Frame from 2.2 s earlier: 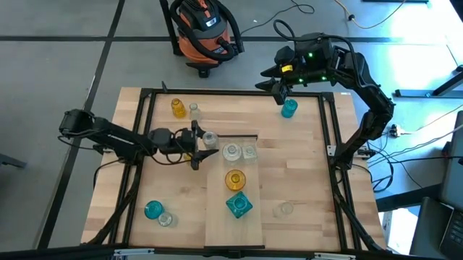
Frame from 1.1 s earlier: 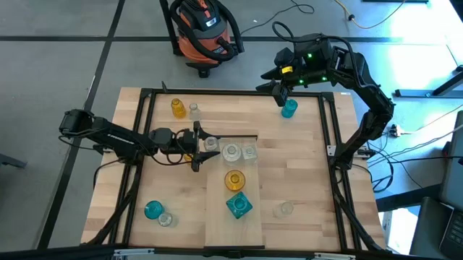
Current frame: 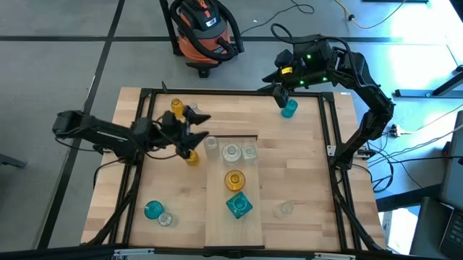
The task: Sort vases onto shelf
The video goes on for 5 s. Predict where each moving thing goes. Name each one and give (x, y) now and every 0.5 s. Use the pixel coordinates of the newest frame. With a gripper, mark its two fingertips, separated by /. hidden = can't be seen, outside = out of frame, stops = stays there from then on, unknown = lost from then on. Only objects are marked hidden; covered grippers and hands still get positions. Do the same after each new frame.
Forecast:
slim amber glass vase: (178, 108) (178, 108) (178, 108) (178, 108) (179, 109) (179, 109) (179, 109) (181, 107) (185, 106) stops
robot's left gripper: (210, 116)/(209, 130) (205, 143)/(205, 143) (203, 133)/(203, 133) (193, 112)/(194, 113) (176, 90)/(183, 96) (174, 95)/(181, 100) (170, 100)/(178, 105) (174, 112)/(174, 112) (174, 108)/(174, 108) (187, 103)/(188, 108) (183, 95)/(184, 104)

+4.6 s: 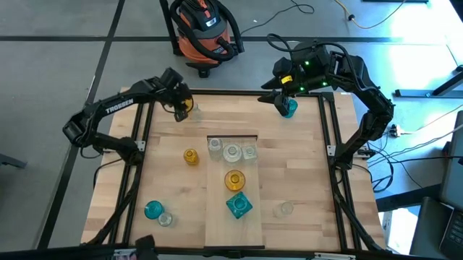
slim amber glass vase: (187, 106) (185, 106) (188, 106) (186, 107) (178, 114) (191, 154) (194, 165) (193, 166) (195, 169) (198, 174) (201, 180)
robot's left gripper: (186, 100)/(188, 106) (183, 96)/(185, 104) (184, 99)/(186, 106) (180, 108)/(180, 109) (169, 112)/(169, 113) (188, 155)/(188, 156) (183, 168)/(183, 169) (185, 163)/(185, 164) (185, 163)/(185, 164) (192, 174)/(192, 175) (190, 179)/(190, 179)
robot's right gripper: (259, 98)/(262, 89) (259, 98)/(262, 89) (260, 100)/(263, 90) (261, 100)/(264, 91) (260, 100)/(263, 91) (257, 109)/(259, 99) (259, 128)/(258, 120) (269, 150)/(270, 141) (258, 153)/(260, 145) (264, 153)/(266, 144) (258, 145)/(253, 136)

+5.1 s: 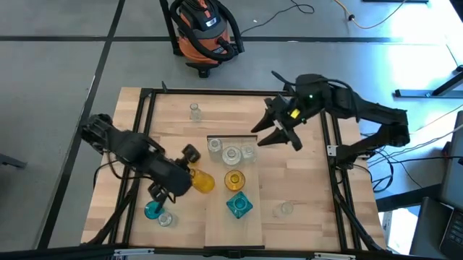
slim amber glass vase: (201, 181) (207, 179) (213, 178) (213, 179) (213, 180) (213, 180) (213, 179) (215, 179) (215, 179) stops
robot's left gripper: (191, 178)/(190, 179) (199, 168)/(198, 168) (203, 174)/(203, 174) (206, 175)/(204, 176) (206, 177)/(203, 178) (206, 176)/(203, 178) (209, 175)/(207, 177) (212, 176)/(209, 178) (212, 177)/(210, 178) (214, 174)/(212, 176) (214, 172)/(212, 174)
robot's right gripper: (257, 142)/(252, 133) (258, 145)/(255, 137) (258, 146)/(255, 137) (262, 149)/(259, 141) (263, 149)/(259, 141) (263, 149)/(259, 141) (263, 149)/(259, 141) (263, 150)/(260, 142) (264, 157)/(260, 148) stops

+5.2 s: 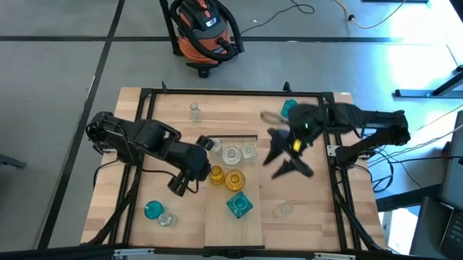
robot's left gripper: (207, 174)/(205, 177) (200, 187)/(200, 187) (199, 187)/(199, 187) (197, 190)/(197, 190) (198, 188)/(198, 188) (199, 187)/(199, 187) (186, 172)/(186, 172) (189, 153)/(189, 157) (191, 152)/(191, 159) (190, 157)/(190, 158) (176, 148)/(176, 150)
robot's right gripper: (270, 176)/(263, 166) (266, 180)/(261, 171) (251, 185)/(251, 185) (248, 189)/(248, 189) (241, 189)/(241, 189) (241, 186)/(241, 186) (252, 179)/(252, 179) (267, 161)/(267, 161) (269, 160)/(269, 160) (274, 155)/(274, 155) (274, 149)/(274, 149)

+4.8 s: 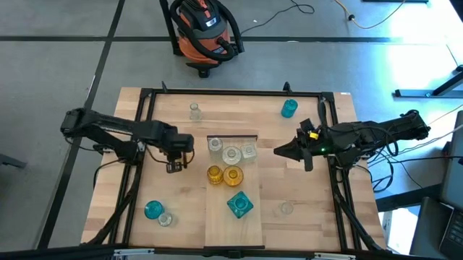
amber glass bottle vase: (187, 155) (194, 151) (201, 148) (211, 147) (221, 146) (227, 142) (233, 138) (268, 144) (269, 168) (258, 178) (255, 174)
robot's left gripper: (179, 153)/(180, 155) (179, 143)/(179, 145) (197, 146)/(197, 148) (205, 148)/(204, 150) (217, 150)/(216, 152) (226, 154)/(225, 156) (227, 142)/(225, 149) (204, 113)/(204, 121) (201, 99)/(202, 104) stops
robot's right gripper: (274, 152)/(274, 152) (273, 141)/(272, 138) (247, 138)/(249, 119) (229, 146)/(230, 125) (223, 155)/(221, 134) (227, 161)/(225, 146) (227, 155)/(225, 141) (260, 152)/(259, 139) (263, 175)/(261, 162) (252, 185)/(251, 172) (249, 182)/(248, 169)

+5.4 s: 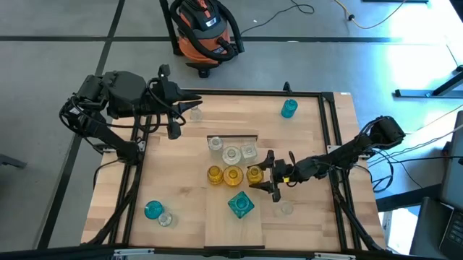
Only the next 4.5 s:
robot's left gripper: (202, 98)/(202, 101) (202, 98)/(202, 101) (202, 99)/(202, 101) (201, 100)/(201, 103) (201, 102)/(202, 105) (202, 102)/(202, 105) (202, 102)/(202, 105) (202, 100)/(202, 103) (199, 108)/(199, 110) (198, 110)/(198, 113)
robot's right gripper: (249, 183)/(248, 170) (249, 183)/(248, 170) (243, 184)/(242, 171) (243, 185)/(242, 170) (244, 188)/(242, 174) (244, 188)/(242, 174) (243, 184)/(242, 170) (243, 185)/(242, 168) (248, 192)/(245, 174) (251, 184)/(250, 166)

